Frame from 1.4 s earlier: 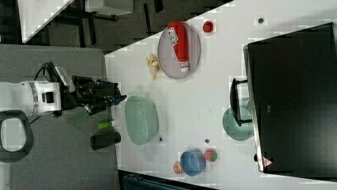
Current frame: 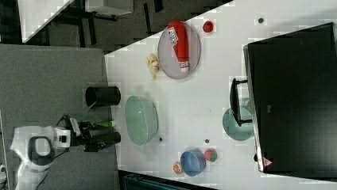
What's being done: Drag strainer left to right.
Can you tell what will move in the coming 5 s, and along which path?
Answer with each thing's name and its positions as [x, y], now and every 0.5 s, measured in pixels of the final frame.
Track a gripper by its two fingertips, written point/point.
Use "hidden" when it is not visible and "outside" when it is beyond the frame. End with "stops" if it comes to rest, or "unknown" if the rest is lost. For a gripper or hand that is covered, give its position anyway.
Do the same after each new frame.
green oval strainer: [141, 120] [141, 120] [141, 120] [143, 124] [146, 123] [152, 119] [163, 117] [175, 114] [187, 113] [199, 113] [201, 112]
black robot gripper: [108, 126]/[111, 144] [124, 122]/[125, 139] [140, 118]/[140, 135] [148, 119]/[149, 136] [152, 118]/[154, 135] [158, 112]/[160, 130] [170, 108]/[171, 127] [182, 105]/[184, 125] [196, 103]/[197, 124] [210, 101]/[211, 124] [199, 102]/[202, 125]

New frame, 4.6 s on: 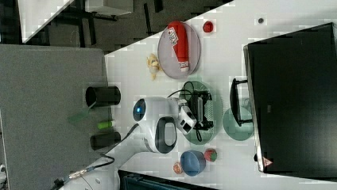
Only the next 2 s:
black robot gripper: [211, 101]/[213, 124] [197, 102]/[201, 125] [180, 105]/[186, 128] [134, 124]/[143, 150] [102, 136]/[114, 164]

